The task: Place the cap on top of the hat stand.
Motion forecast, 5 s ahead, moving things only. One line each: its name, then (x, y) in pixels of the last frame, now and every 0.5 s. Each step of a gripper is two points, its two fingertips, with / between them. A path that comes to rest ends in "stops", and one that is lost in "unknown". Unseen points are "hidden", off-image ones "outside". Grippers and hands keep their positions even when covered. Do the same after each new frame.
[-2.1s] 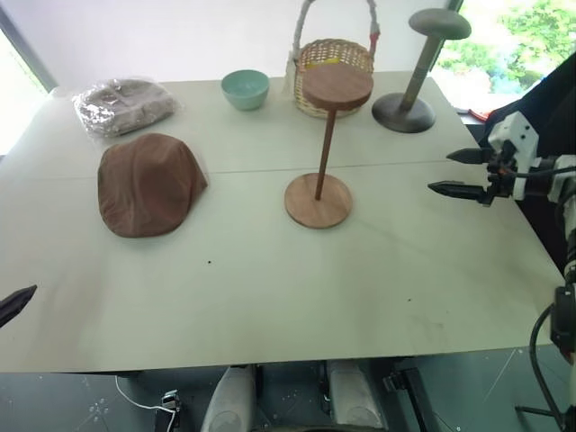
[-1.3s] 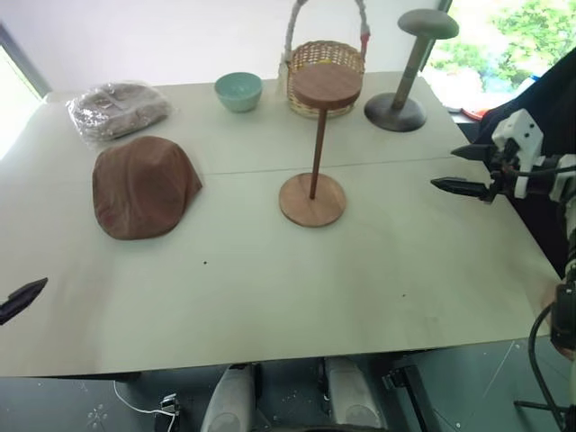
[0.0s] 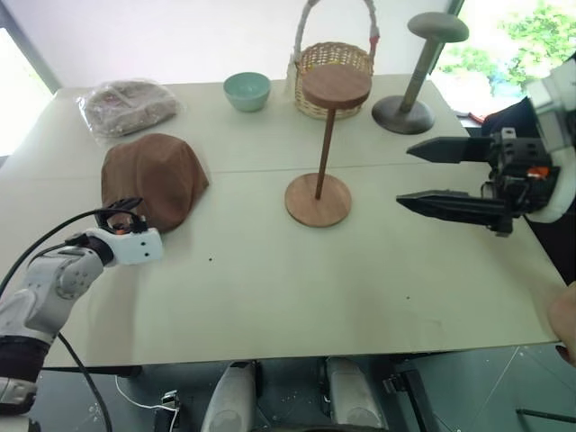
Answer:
brown flat cap: (148, 185) (158, 179) (157, 174) hidden (371, 36) (356, 84) (343, 112) (337, 112) (331, 112) stops
left gripper: (142, 198)/(135, 211) (148, 186)/(143, 197) (148, 185)/(144, 191) outside (320, 14)/(317, 23) (318, 63)/(314, 70) (311, 80)/(306, 106) (254, 85)/(259, 142) (192, 105)/(198, 144) (195, 116)/(195, 151) (201, 106)/(202, 141)
right gripper: (406, 151)/(395, 199) (406, 130)/(395, 178) (416, 121)/(401, 167) (468, 69)/(445, 115) (491, 53)/(465, 95) (491, 58)/(464, 97) (474, 79)/(447, 122) (431, 93)/(404, 144) (380, 106)/(352, 170) (344, 112)/(323, 175) (316, 112)/(304, 162)

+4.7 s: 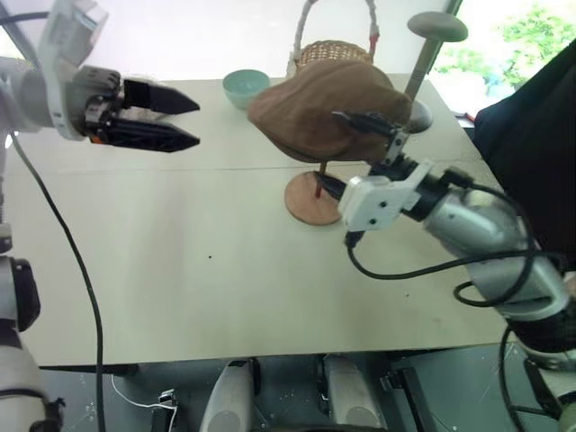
brown flat cap: (331, 111) (329, 111) (328, 110) (332, 94) (326, 72) (319, 95) (317, 113) (317, 115) (316, 115) (318, 107) (323, 92)
left gripper: (201, 108)/(201, 141) (202, 105)/(202, 140) (202, 104)/(204, 139) (200, 101)/(203, 136) (192, 89)/(197, 123) (178, 78)/(186, 112) (192, 71)/(199, 104) (212, 68)/(216, 101) (212, 65)/(217, 98) (204, 64)/(210, 98) (201, 63)/(206, 97)
right gripper: (331, 112)/(313, 172) (306, 111)/(299, 156) (294, 114)/(294, 140) (309, 92)/(312, 106) (325, 63)/(330, 77) (327, 98)/(330, 124) (355, 125)/(343, 164) (353, 128)/(333, 171) (324, 120)/(312, 164) (321, 112)/(322, 130) (352, 91)/(351, 112)

